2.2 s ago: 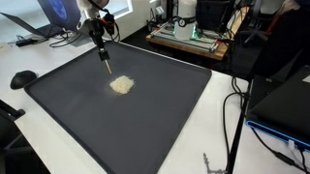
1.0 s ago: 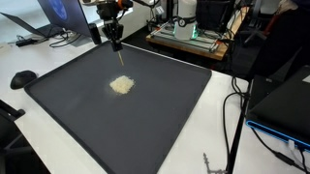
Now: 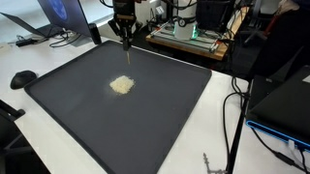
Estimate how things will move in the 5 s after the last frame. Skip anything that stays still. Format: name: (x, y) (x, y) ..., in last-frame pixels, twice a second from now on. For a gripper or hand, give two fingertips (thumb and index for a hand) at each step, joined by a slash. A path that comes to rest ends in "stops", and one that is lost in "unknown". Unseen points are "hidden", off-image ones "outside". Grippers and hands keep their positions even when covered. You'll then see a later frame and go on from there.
thin wooden stick: (128, 57) (122, 61) (119, 70) (116, 75) (116, 78) (115, 79) (115, 79) (115, 79) (113, 77) (112, 75) (116, 77)
gripper: (125, 47)/(128, 47) (119, 51)/(122, 52) (116, 61)/(119, 61) (112, 67)/(115, 68) (113, 72)/(115, 73) (112, 72)/(114, 73) (112, 72)/(114, 73) (112, 72)/(114, 73) (112, 72)/(114, 73) (109, 68)/(112, 68) (112, 65)/(115, 65)

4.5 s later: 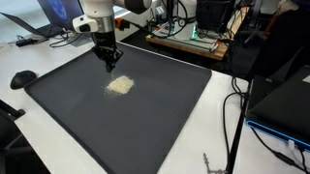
thin wooden stick: (112, 75) (115, 76) (119, 78) (122, 80) (122, 83) (123, 86) (122, 88) (117, 85) (112, 82) (106, 79) (101, 76)
gripper: (109, 68)/(112, 69) (112, 65)/(114, 66) (119, 67)/(121, 68) (124, 76)/(126, 76) (128, 83)/(131, 84) (130, 88)/(132, 88) (127, 88)/(129, 88) (118, 81)/(121, 81) (109, 75)/(113, 75) (97, 71)/(100, 71) (93, 66)/(95, 66)

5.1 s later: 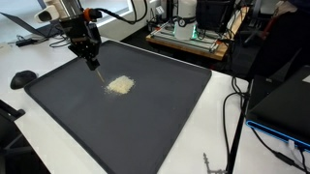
thin wooden stick: (99, 75) (102, 75) (105, 74) (107, 71) (110, 68) (115, 71) (123, 78) (125, 80) (119, 82) (106, 87) (100, 86)
human hand: outside outside outside outside (270, 6)/(265, 15) (279, 9)/(270, 18) (283, 12)/(272, 20) outside outside outside outside
gripper: (93, 66)/(95, 66) (98, 67)/(100, 67) (97, 61)/(98, 61) (98, 54)/(100, 54) (101, 58)/(103, 57) (107, 65)/(108, 63) (116, 75)/(117, 73) (118, 77)/(119, 76) (113, 76)/(114, 75) (98, 82)/(100, 81) (90, 79)/(92, 78)

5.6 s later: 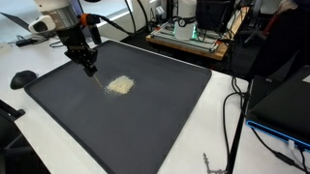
thin wooden stick: (97, 81) (105, 78) (120, 71) (123, 69) (126, 68) (129, 67) (127, 65) (125, 62) (128, 61) (137, 64) (144, 71)
gripper: (90, 72)/(93, 72) (100, 69)/(103, 70) (117, 62)/(119, 62) (137, 55)/(139, 55) (133, 56)/(135, 57) (130, 57)/(132, 58) (128, 56)/(130, 57) (126, 53)/(128, 53) (129, 52)/(131, 52) (137, 55)/(139, 55) (145, 62)/(147, 62)

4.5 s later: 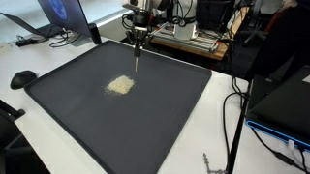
thin wooden stick: (137, 64) (144, 70) (140, 70) (127, 57) (125, 62) (121, 70) (120, 73) stops
gripper: (137, 54)/(139, 55) (144, 61)/(147, 62) (140, 61)/(142, 61) (123, 46)/(126, 47) (122, 54)/(124, 54) (117, 61)/(119, 61) (117, 65)/(119, 65) (117, 69)/(119, 69) stops

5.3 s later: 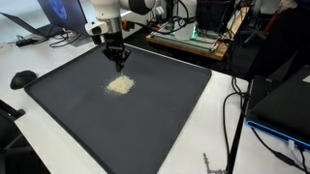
thin wooden stick: (122, 75) (124, 72) (126, 68) (132, 68) (135, 74) (137, 80) (137, 84) (131, 86) (119, 88) (114, 85) (108, 83)
gripper: (119, 68)/(121, 68) (120, 62)/(122, 63) (125, 59)/(127, 60) (133, 61)/(136, 61) (138, 69)/(140, 70) (142, 77)/(144, 78) (143, 83)/(145, 84) (138, 85)/(140, 86) (123, 84)/(126, 85) (112, 82)/(115, 82) (103, 76)/(106, 76)

